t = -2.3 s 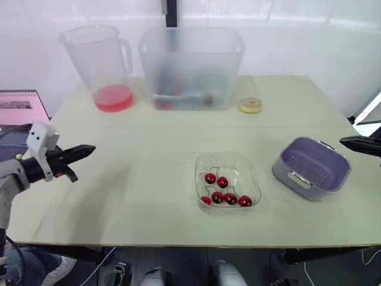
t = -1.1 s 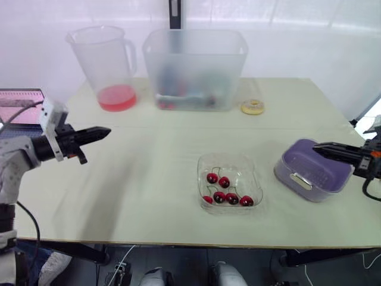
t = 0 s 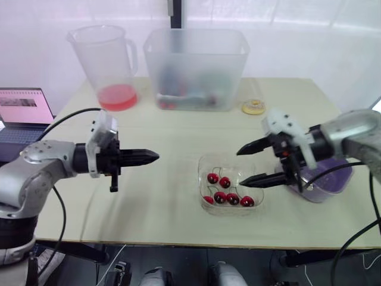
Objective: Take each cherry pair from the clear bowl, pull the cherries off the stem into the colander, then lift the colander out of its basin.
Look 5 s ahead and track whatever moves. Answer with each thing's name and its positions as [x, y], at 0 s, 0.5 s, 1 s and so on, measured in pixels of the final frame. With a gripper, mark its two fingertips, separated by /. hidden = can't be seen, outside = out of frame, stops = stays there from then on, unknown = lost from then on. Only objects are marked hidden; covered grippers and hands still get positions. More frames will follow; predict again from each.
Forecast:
red cherry: [223, 182] [224, 182] [225, 182] [227, 182] [229, 181] [224, 163] [218, 151] [215, 155] [214, 156] stops
red cherry: [211, 178] [211, 178] [211, 178] [212, 178] [214, 180] [207, 164] [201, 154] [199, 158] [197, 157] stops
red cherry: [207, 201] [209, 202] [212, 203] [214, 203] stops
green forked cherry stem: [215, 170] [216, 170] [217, 170] [218, 170] [219, 169] [212, 151] [206, 140] [205, 145] [203, 145] [201, 145] [199, 145]
left gripper: [158, 155]/[159, 157] [157, 157]/[160, 170] [155, 160]/[161, 183] [155, 158]/[163, 187] [158, 152]/[166, 179] [174, 135]/[183, 153] [191, 128]/[202, 139] [202, 134]/[212, 144] [205, 136]/[211, 143] [208, 138]/[211, 142] [210, 140]/[210, 142]
right gripper: [236, 154]/[239, 184] [233, 162]/[233, 185] [229, 170]/[227, 186] [228, 175]/[224, 187] [229, 176]/[226, 187] [222, 157]/[220, 169] [213, 145]/[214, 159] [211, 148]/[212, 163] [213, 146]/[213, 165] [216, 145]/[214, 167] [216, 146]/[213, 169]

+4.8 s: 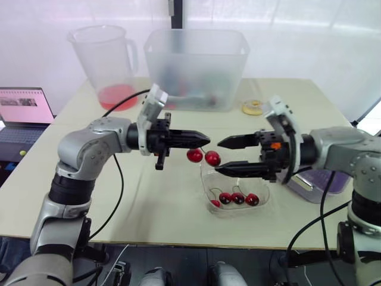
red cherry: [213, 158] [212, 159] [212, 160] [223, 165] [246, 169] [318, 157] [308, 168] [305, 170] hidden hidden hidden
red cherry: [195, 155] [195, 156] [195, 157] [201, 164] [201, 159] [200, 157] [199, 155] [202, 148] stops
green forked cherry stem: [199, 145] [199, 146] [199, 147] [207, 153] [208, 148] [207, 147] [206, 144] [208, 136] stops
left gripper: [210, 139]/[210, 142] [210, 140]/[210, 143] [210, 141]/[211, 143] [214, 148]/[214, 151] [211, 143]/[212, 145] [211, 141]/[211, 143] [209, 139]/[209, 141] [212, 130]/[212, 131] stops
right gripper: [217, 144]/[214, 169] [214, 149]/[211, 168] [211, 153]/[207, 168] [221, 159]/[217, 172] [245, 163]/[239, 174] [318, 152]/[311, 160] [319, 145]/[306, 161] [265, 123]/[259, 141] [196, 143]/[190, 159] [193, 145]/[189, 154] [194, 148]/[190, 159]

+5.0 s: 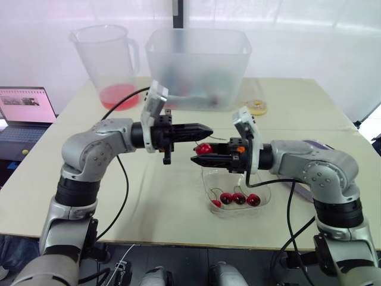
red cherry: [204, 150] [203, 150] [206, 152] [214, 161] [220, 170] [266, 163] [323, 153] [319, 178] stops
green forked cherry stem: [210, 137] [209, 137] [210, 140] [213, 141] [215, 137] [208, 137] [199, 138] [190, 142] [183, 151] [154, 178] [138, 182]
left gripper: [213, 130]/[213, 132] [212, 131]/[213, 133] [213, 133]/[213, 135] [214, 135]/[215, 137] [215, 131]/[215, 132] [208, 131]/[208, 133] [199, 132]/[199, 134] [190, 137]/[190, 139] [182, 145]/[182, 147] [154, 174]/[154, 175] [130, 170]/[133, 172]
right gripper: [194, 148]/[190, 159] [194, 147]/[191, 156] [197, 149]/[195, 157] [205, 157]/[203, 165] [212, 168]/[209, 174] [260, 160]/[255, 167] [320, 147]/[311, 155] [319, 152]/[310, 169] [280, 118]/[287, 144] [232, 118]/[237, 146] [219, 129]/[222, 156]

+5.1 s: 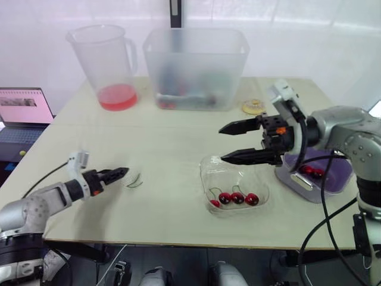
red cherry: [225, 198] [225, 198] [227, 198] [227, 198] [229, 184] [235, 156] [242, 98] [221, 91] [216, 91] [210, 95] [217, 121]
red cherry: [215, 204] [215, 204] [217, 204] [217, 204] [217, 192] [219, 166] [224, 110] [203, 101] [206, 105] [198, 106] [202, 129]
green forked cherry stem: [215, 192] [215, 192] [217, 192] [217, 192] [219, 178] [224, 149] [232, 89] [211, 80] [209, 82] [205, 84] [213, 110]
left gripper: [125, 168]/[129, 169] [153, 141]/[160, 163] [160, 152]/[169, 176] [159, 158]/[168, 181] [158, 148]/[168, 169] [161, 128]/[173, 145] [179, 87]/[194, 95] [200, 72]/[212, 73] [212, 69]/[213, 71] [209, 71]/[210, 74] [220, 99]/[221, 101]
right gripper: [218, 132]/[220, 158] [232, 145]/[232, 172] [235, 166]/[232, 188] [230, 186]/[227, 203] [230, 176]/[227, 191] [234, 149]/[231, 162] [241, 90]/[236, 105] [220, 82]/[215, 98] [214, 83]/[213, 102] [227, 79]/[217, 117] [222, 109]/[215, 132]

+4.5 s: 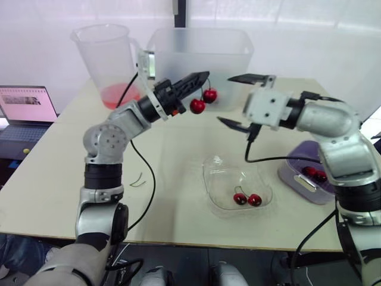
red cherry: [321, 176] [322, 177] hidden hidden hidden hidden hidden [325, 178] [330, 181] [330, 182] hidden
red cherry: [210, 95] [217, 121] [222, 136] [224, 142] [226, 148] [227, 164] [281, 156] [311, 154] [296, 164] stops
red cherry: [198, 106] [202, 129] [205, 140] [207, 142] [210, 144] [206, 133] [206, 131] [206, 133] [206, 132] [209, 128] [210, 128]
green forked cherry stem: [205, 84] [213, 110] [218, 122] [219, 126] [221, 129] [215, 118] [213, 116] [213, 118] [213, 116] [215, 111] [216, 112]
left gripper: [209, 71]/[210, 74] [220, 99]/[221, 101] [225, 112]/[227, 114] [228, 116]/[229, 118] [230, 119]/[232, 121] [225, 106]/[226, 108] [224, 104]/[224, 106] [223, 106]/[223, 108] [222, 102]/[223, 104] [225, 94]/[226, 97] [227, 96]/[228, 97]
right gripper: [227, 79]/[217, 117] [222, 109]/[215, 132] [221, 126]/[214, 142] [222, 134]/[215, 147] [224, 143]/[216, 153] [225, 159]/[218, 169] [279, 152]/[272, 161] [319, 146]/[308, 157] [298, 133]/[285, 151] [242, 113]/[236, 133] [203, 121]/[199, 138]

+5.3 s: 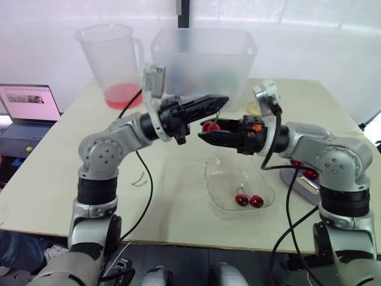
red cherry: [211, 129] [211, 130] [215, 140] [227, 145] [273, 144] [319, 144] [323, 154] [316, 166] stops
green forked cherry stem: [217, 113] [218, 114] [221, 123] [220, 127] [202, 130] [183, 132] [177, 137] [174, 144] [153, 165] [136, 182] [136, 181]
left gripper: [228, 97]/[229, 99] [228, 99]/[230, 101] [233, 108]/[234, 110] [232, 112]/[233, 114] [213, 114]/[214, 116] [194, 116]/[194, 118] [187, 121]/[188, 123] [184, 128]/[185, 130] [156, 153]/[158, 155] [136, 173]/[139, 177] [150, 169]/[154, 184]
right gripper: [201, 123]/[198, 135] [201, 127]/[199, 134] [205, 137]/[203, 144] [217, 142]/[215, 149] [266, 141]/[261, 149] [315, 140]/[307, 148] [326, 138]/[314, 150] [327, 135]/[311, 151] [275, 137]/[270, 159] [235, 140]/[238, 167] [238, 154]/[241, 181]

